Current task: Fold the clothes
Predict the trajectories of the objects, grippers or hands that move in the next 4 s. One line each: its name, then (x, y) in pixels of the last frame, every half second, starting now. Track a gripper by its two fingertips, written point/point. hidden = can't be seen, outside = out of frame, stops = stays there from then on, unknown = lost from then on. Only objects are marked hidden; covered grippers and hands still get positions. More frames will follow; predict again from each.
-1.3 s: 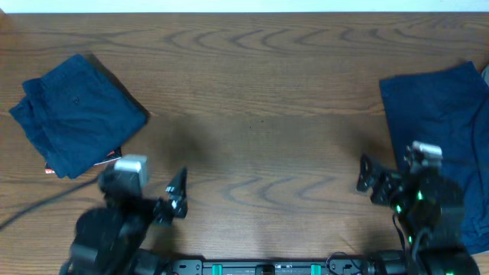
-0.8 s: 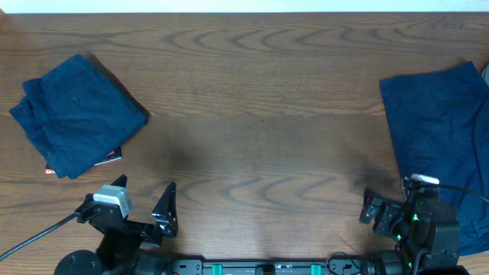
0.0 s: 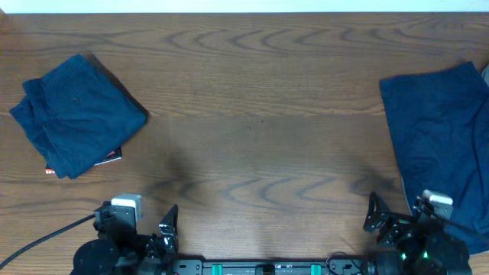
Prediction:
robot's left gripper: (132, 202)/(176, 206) (133, 205)/(176, 210) (133, 205)/(177, 210) (133, 205)/(177, 210) (133, 205)/(176, 210) (112, 197)/(158, 192) (120, 165)/(162, 160) (122, 159)/(163, 155) (122, 159)/(163, 155)
robot's right gripper: (373, 194)/(416, 203) (372, 157)/(417, 161) (356, 153)/(397, 153) stops

